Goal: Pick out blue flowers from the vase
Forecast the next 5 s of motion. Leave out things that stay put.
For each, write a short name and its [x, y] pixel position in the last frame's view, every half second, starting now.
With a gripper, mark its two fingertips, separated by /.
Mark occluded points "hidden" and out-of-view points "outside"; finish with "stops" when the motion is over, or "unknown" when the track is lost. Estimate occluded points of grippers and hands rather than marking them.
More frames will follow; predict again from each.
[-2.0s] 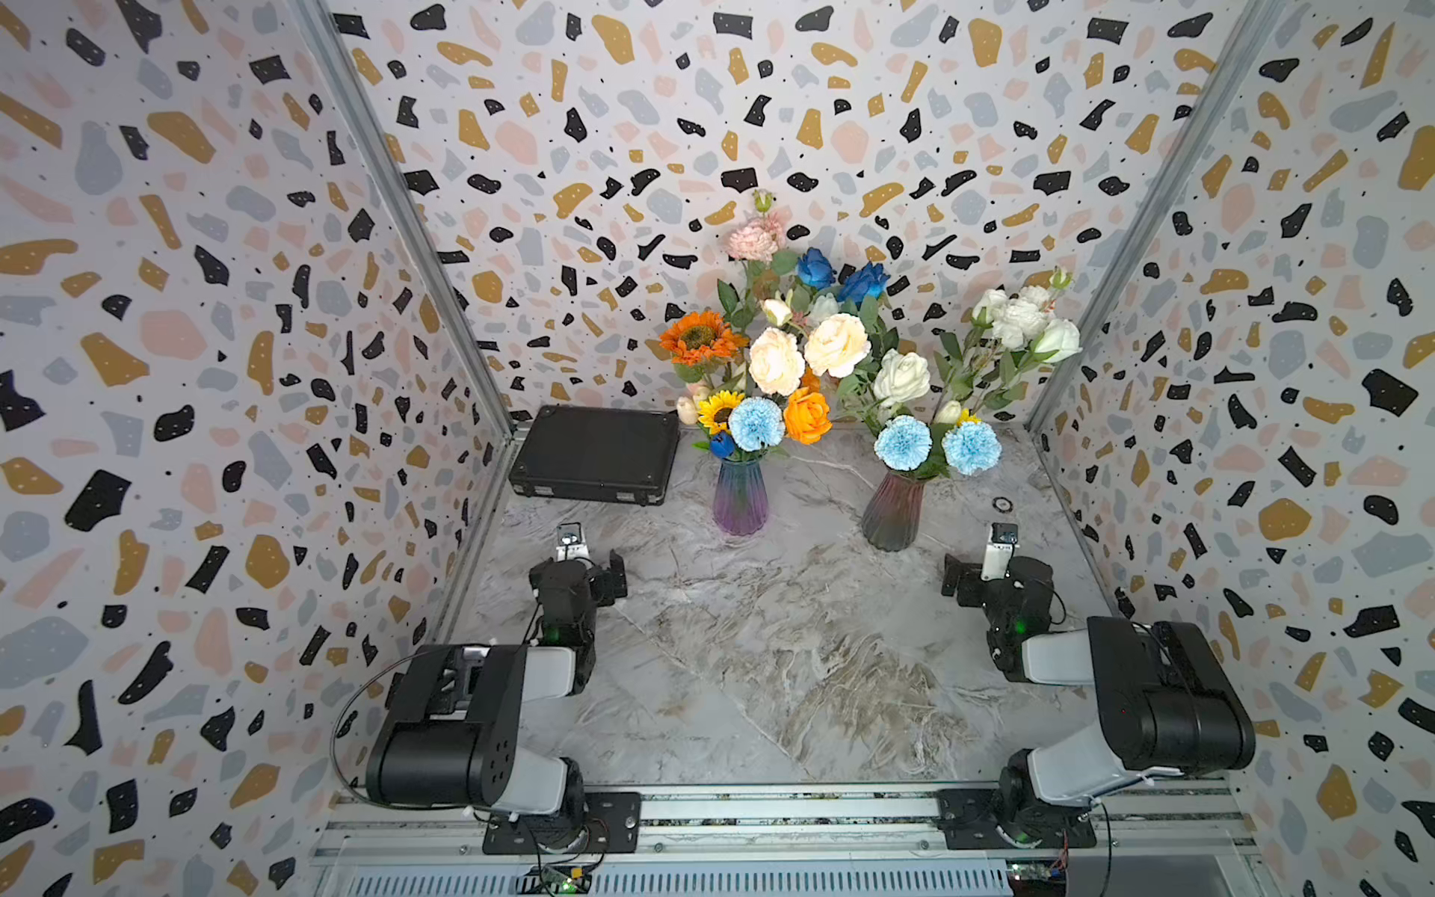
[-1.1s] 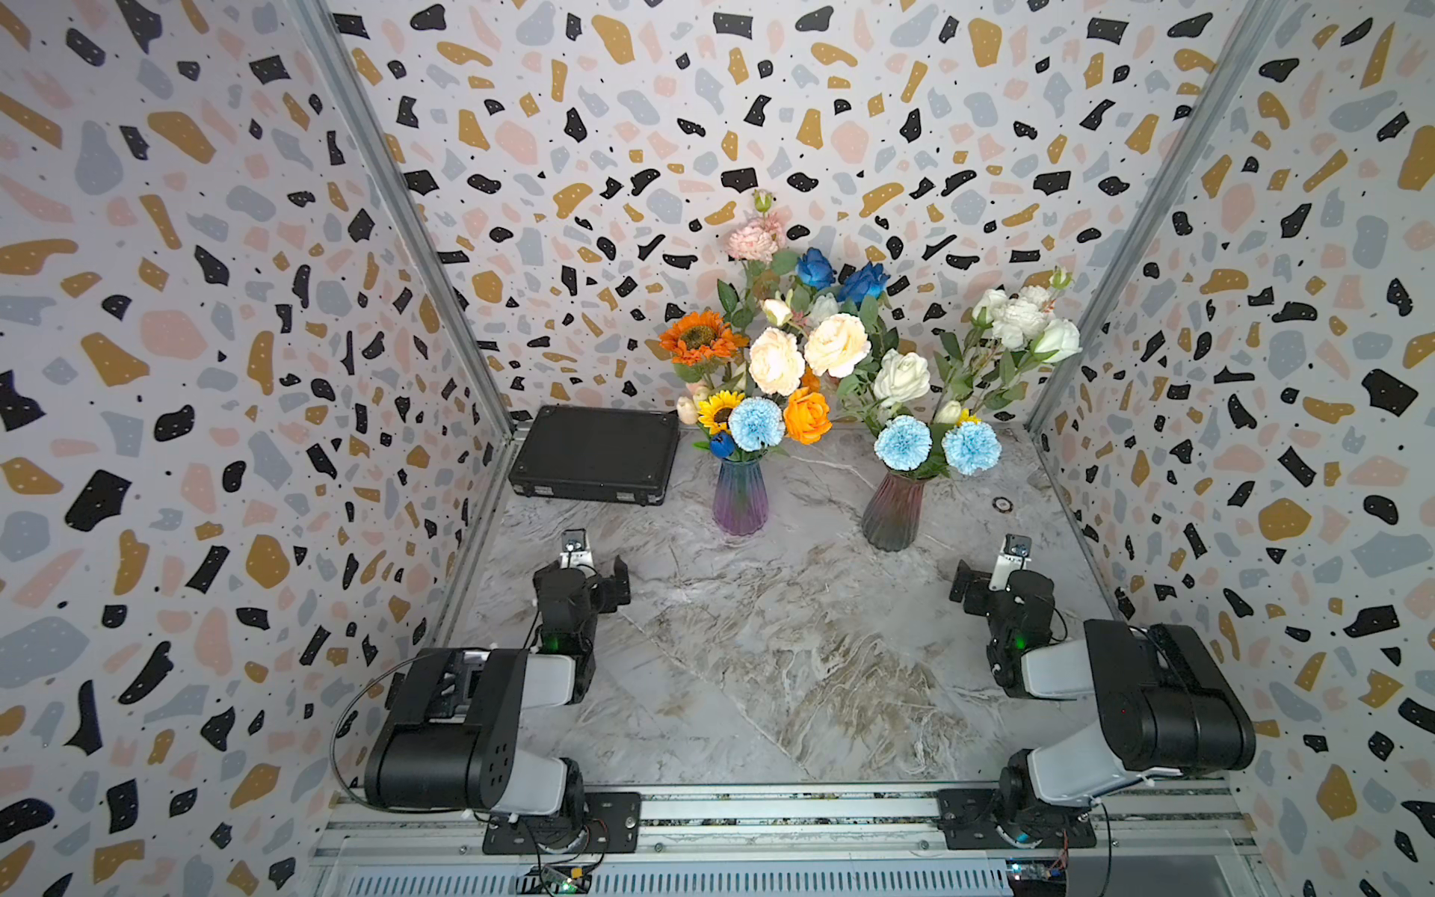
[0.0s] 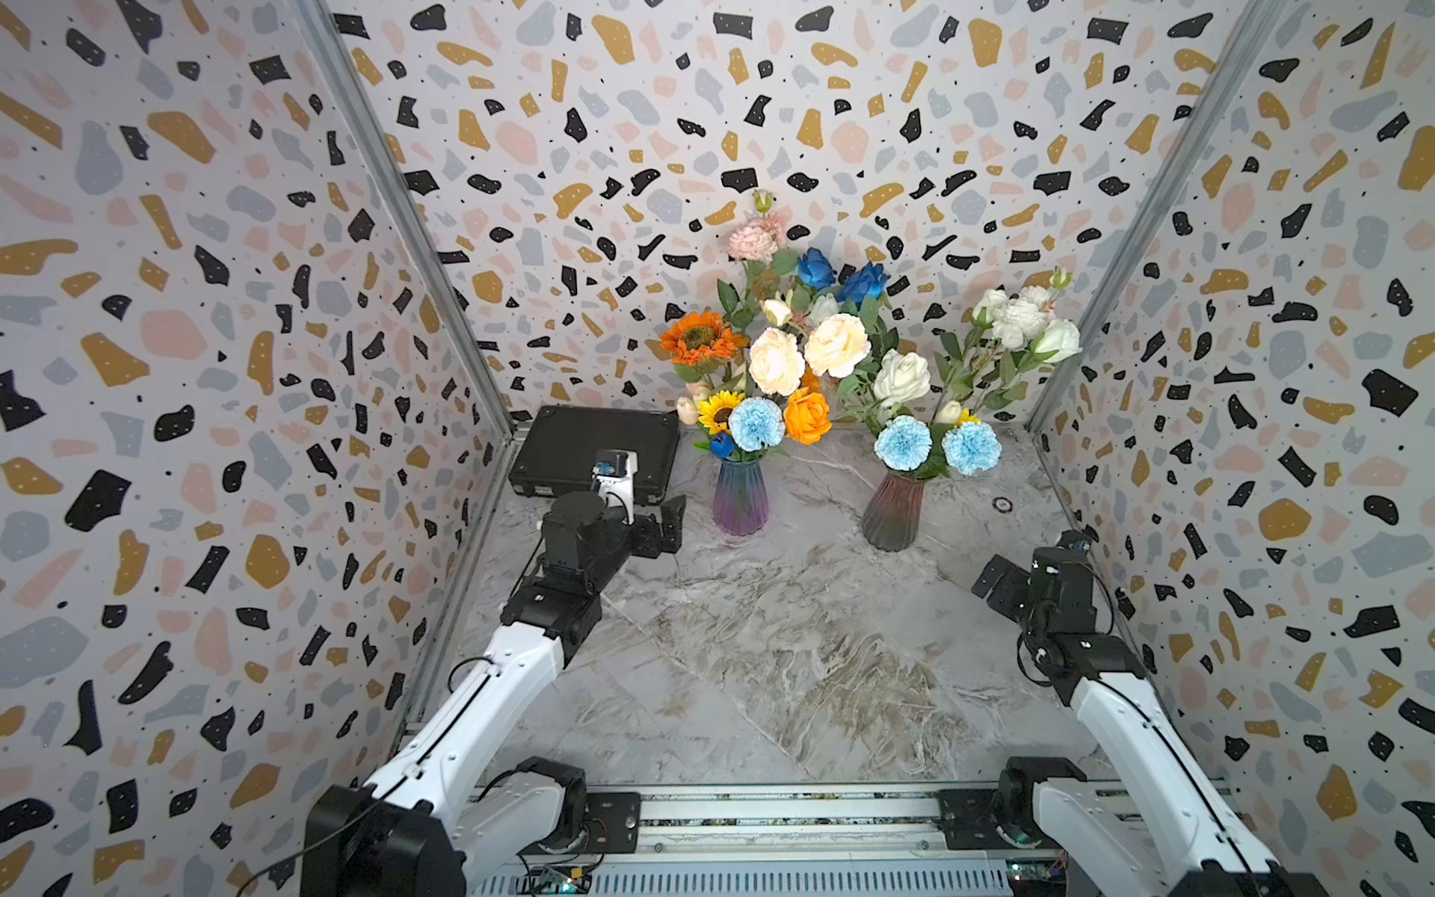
robot's left gripper: [622, 492]/[680, 498] [673, 482]/[724, 493] [651, 454]/[700, 455] [672, 426]/[716, 430] [706, 427]/[748, 438] [700, 407]/[740, 414] [701, 413]/[728, 418] [695, 420]/[723, 425] [693, 431]/[721, 434] stops
robot's right gripper: [991, 567]/[1047, 599] [966, 602]/[1020, 622] [955, 604]/[1006, 620] [950, 603]/[999, 618] [946, 597]/[996, 611] [912, 598]/[957, 600] [820, 563]/[864, 544] [749, 502]/[786, 476] [726, 461]/[748, 446] [740, 434]/[761, 423] [738, 413]/[755, 405]

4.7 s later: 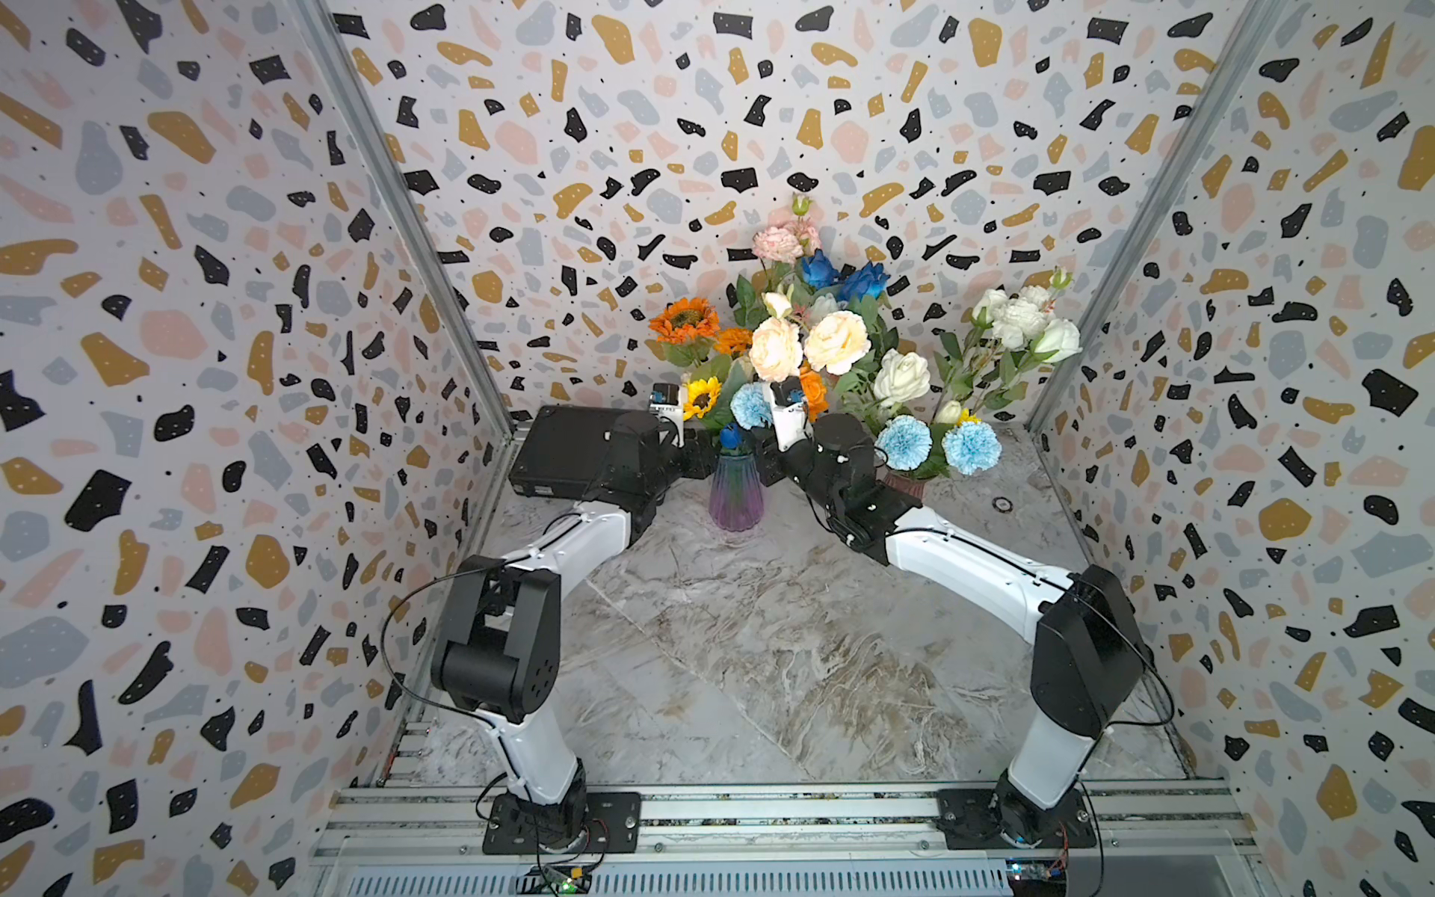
light blue carnation: [751, 417] [750, 412] [749, 407] [742, 405] [733, 404] [751, 406] [758, 431] [758, 431] [739, 401] [739, 394] [744, 387]
robot's right gripper: [743, 424]/[761, 415] [734, 416]/[757, 405] [743, 411]/[753, 406] [723, 401]/[733, 393] [720, 383]/[732, 373] [727, 379]/[750, 360] [755, 472]/[778, 455] [748, 448]/[769, 435] [736, 401]/[756, 391] [730, 398]/[757, 384] [737, 386]/[751, 379]

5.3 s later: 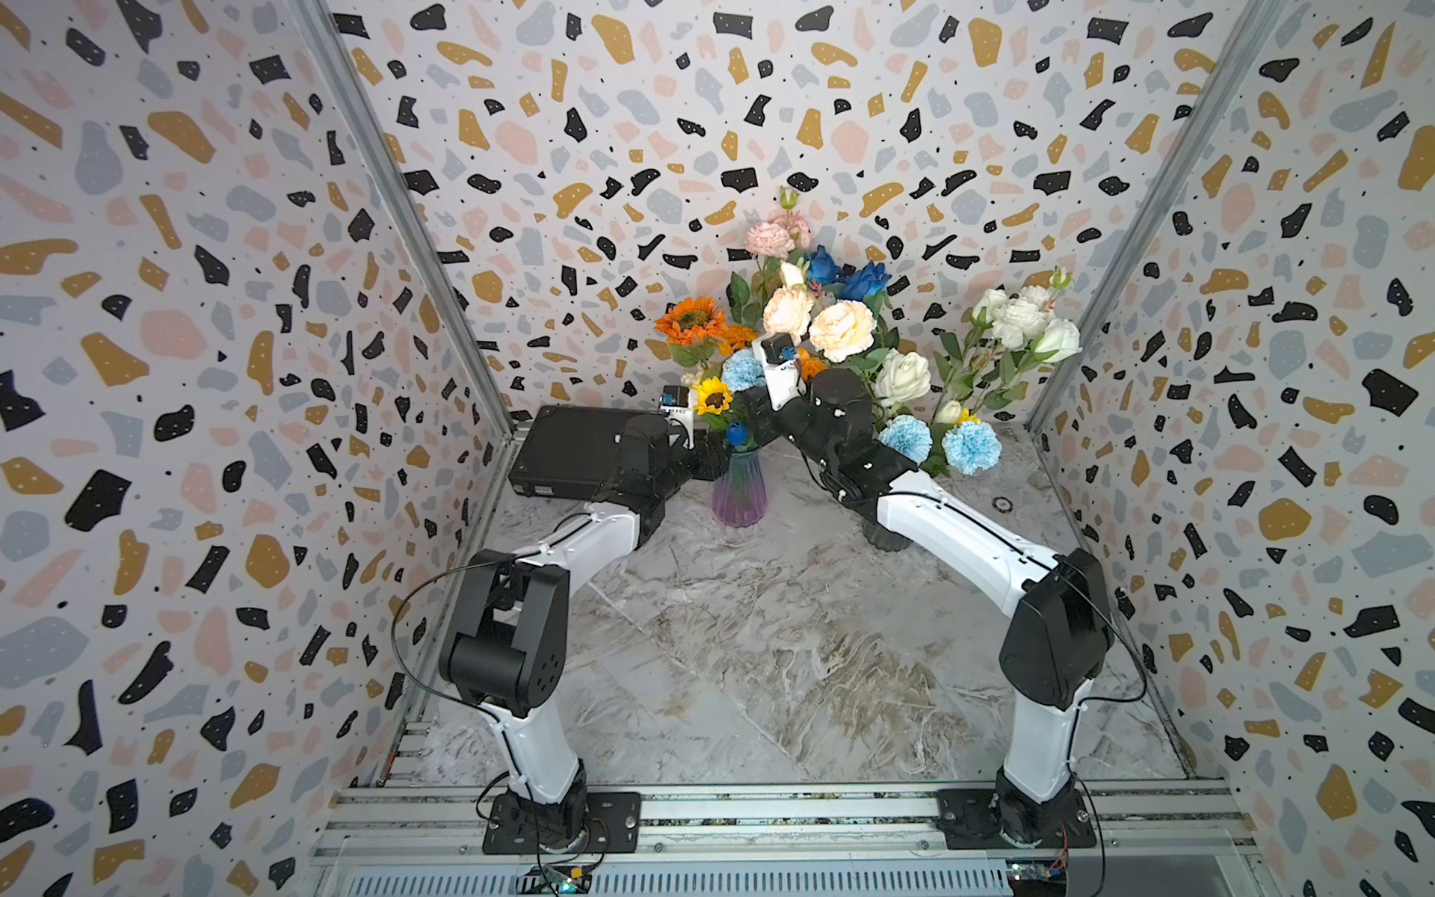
light blue carnation: [742, 383] [738, 365] [736, 369] [773, 385] [863, 416] [982, 450] [1121, 476] [1042, 450] [1088, 457] [1048, 469] [1006, 502]
robot's right gripper: [736, 381]/[749, 374] [728, 355]/[744, 343] [720, 358]/[735, 344] [762, 367]/[779, 348] [864, 405]/[881, 390] [967, 441]/[982, 436] [1116, 446]/[1128, 446] [1046, 433]/[1056, 432] [1106, 394]/[1114, 396] [1060, 412]/[1065, 415] [1013, 443]/[1016, 445]

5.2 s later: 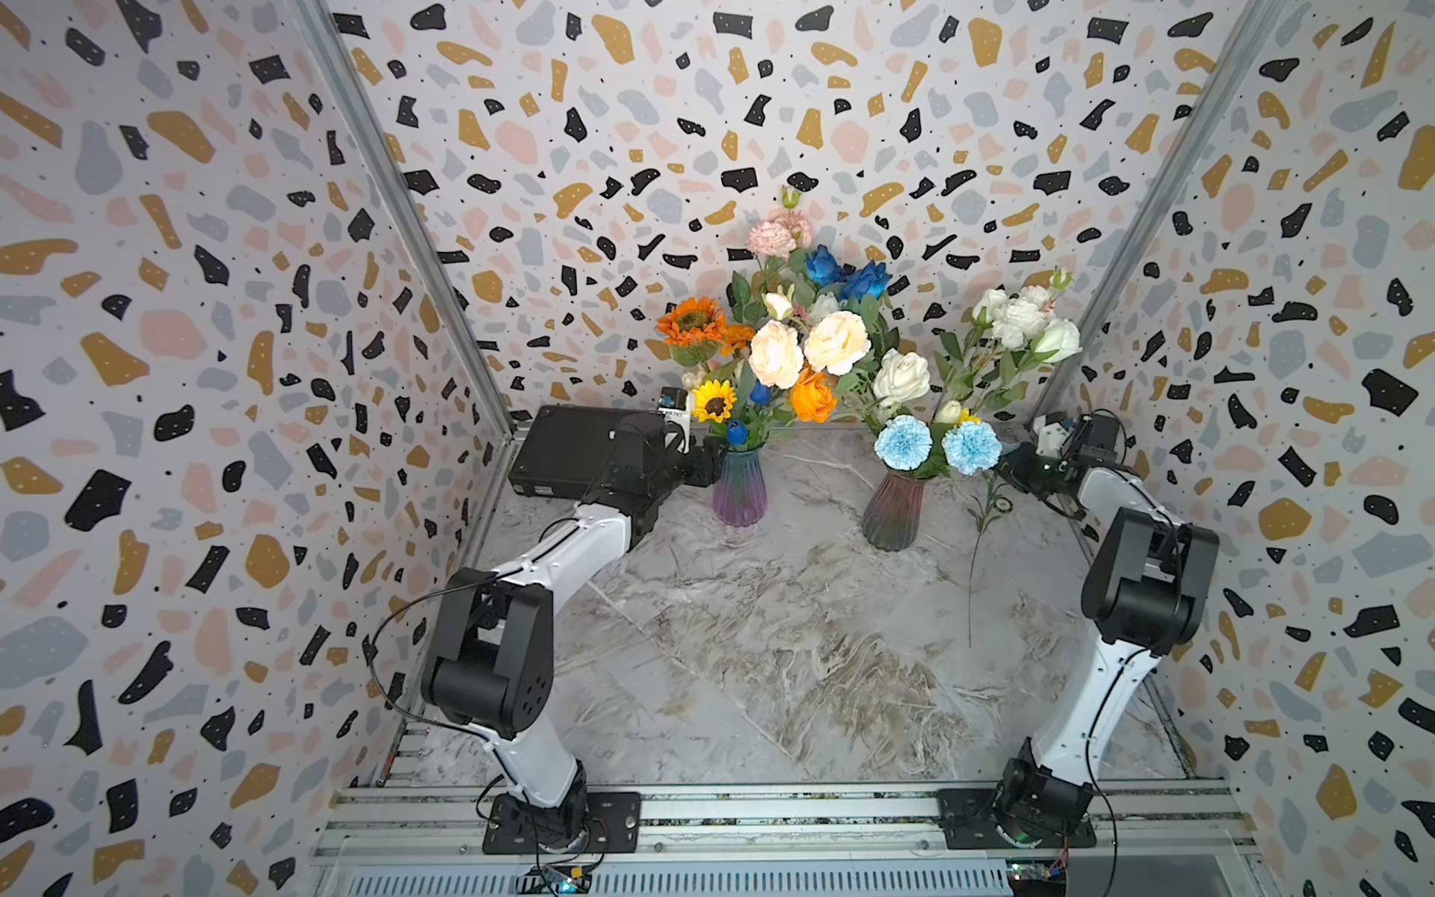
light blue carnation: [987, 518] [962, 531] stops
robot's right gripper: [989, 463]/[992, 465] [952, 488]/[955, 491] [967, 446]/[985, 456] [910, 537]/[935, 539] [837, 593]/[863, 583] [750, 529]/[775, 511] [758, 471]/[782, 456] [753, 447]/[771, 433] [749, 471]/[766, 457] [731, 449]/[748, 436] [729, 436]/[742, 427]

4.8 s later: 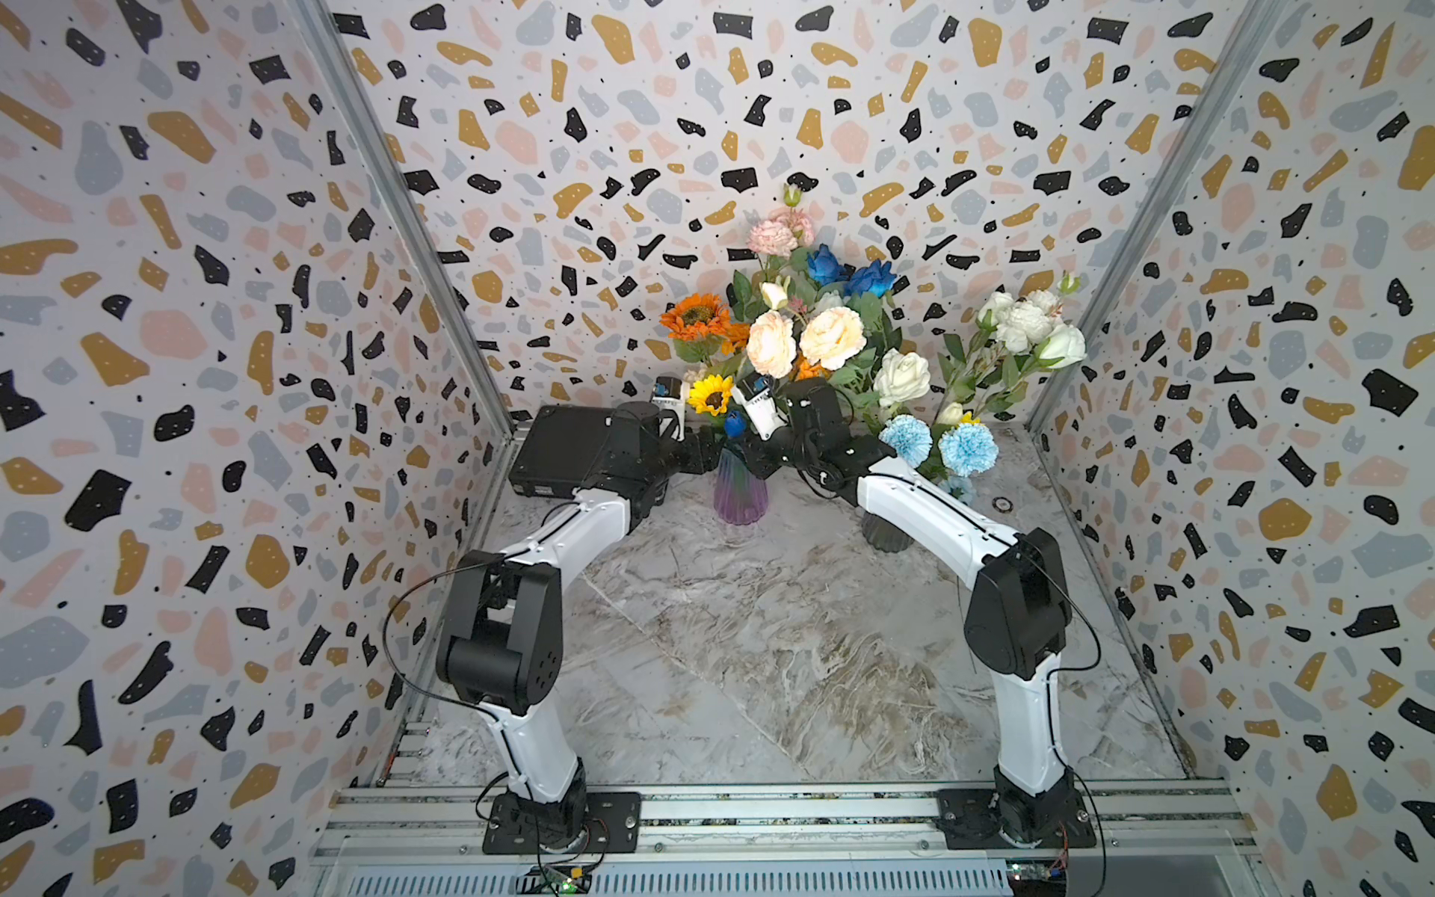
dark blue tulip: [733, 435] [735, 422] [742, 410] [725, 430] [734, 463] [782, 517] [872, 530] [932, 549] [965, 538] [969, 536] [957, 549]
robot's right gripper: [728, 443]/[744, 431] [734, 424]/[737, 422] [740, 408]/[741, 407] [718, 422]/[719, 421] [732, 442]/[733, 441] [776, 497]/[777, 495] [882, 517]/[883, 516] [953, 529]/[955, 529] [1034, 500]/[1036, 501] [1002, 496]/[1003, 496] [972, 519]/[973, 519]

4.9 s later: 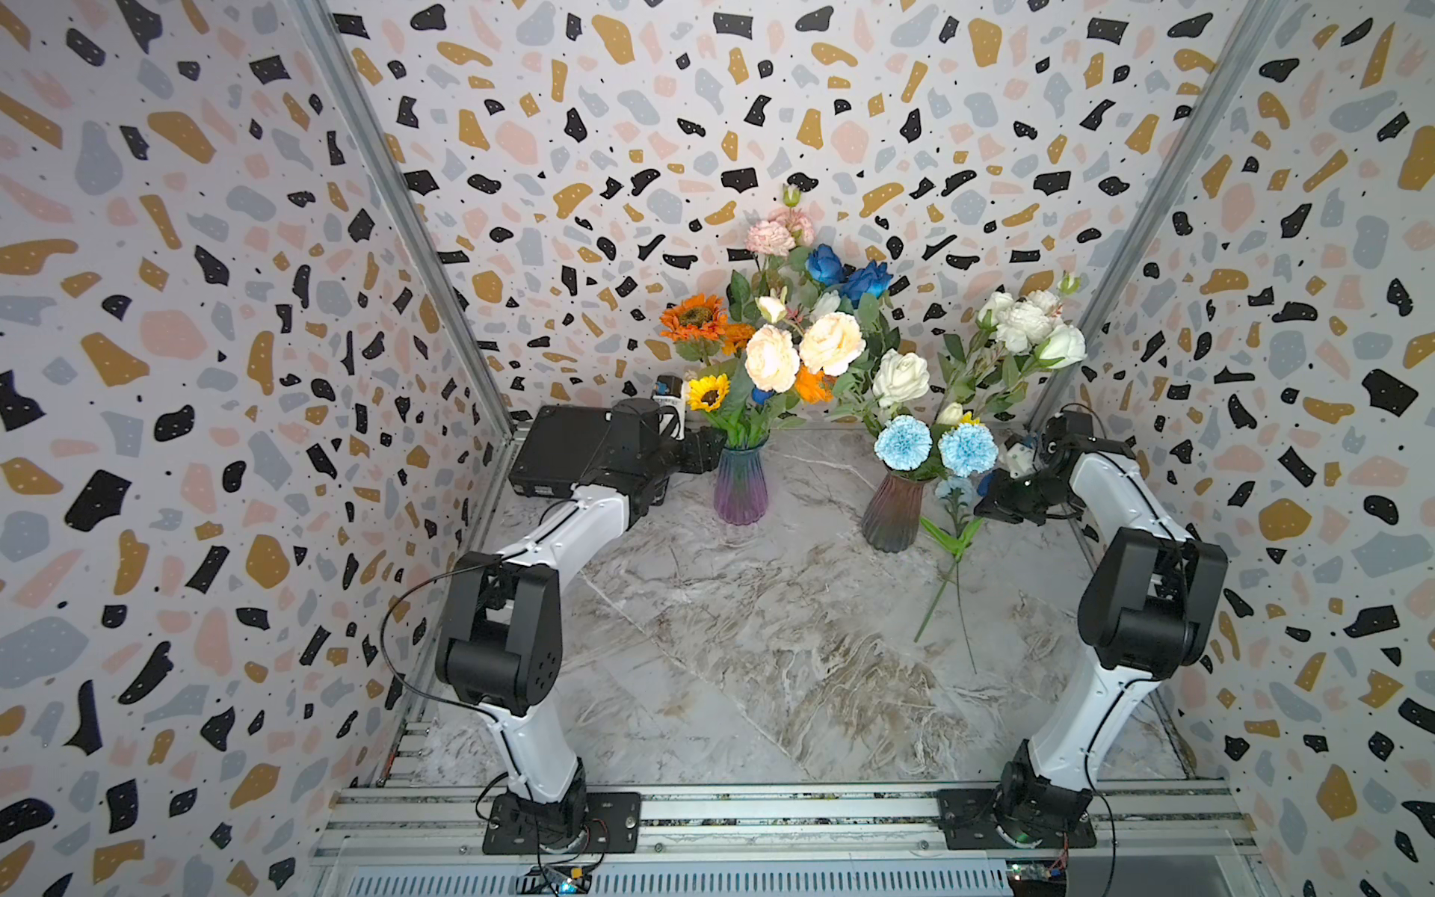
purple glass vase: [740, 484] [740, 484] [740, 484] [740, 484] [740, 484] [740, 484] [740, 481] [745, 473] [737, 481] [720, 509] [693, 534]
robot's left gripper: [694, 433]/[727, 435] [694, 433]/[727, 435] [693, 433]/[727, 435] [692, 433]/[728, 436] [694, 428]/[729, 430] [709, 433]/[744, 437] [715, 419]/[746, 422] [734, 416]/[739, 417] [717, 419]/[723, 420] [696, 447]/[703, 447] [655, 473]/[662, 472]
robot's right gripper: [976, 512]/[977, 512] [967, 530]/[968, 530] [964, 530]/[978, 537] [975, 502]/[1002, 516] [905, 563]/[934, 563] [808, 564]/[833, 550] [786, 520]/[812, 504] [779, 518]/[804, 503] [776, 512]/[801, 496] [770, 515]/[794, 498] [758, 529]/[780, 509]

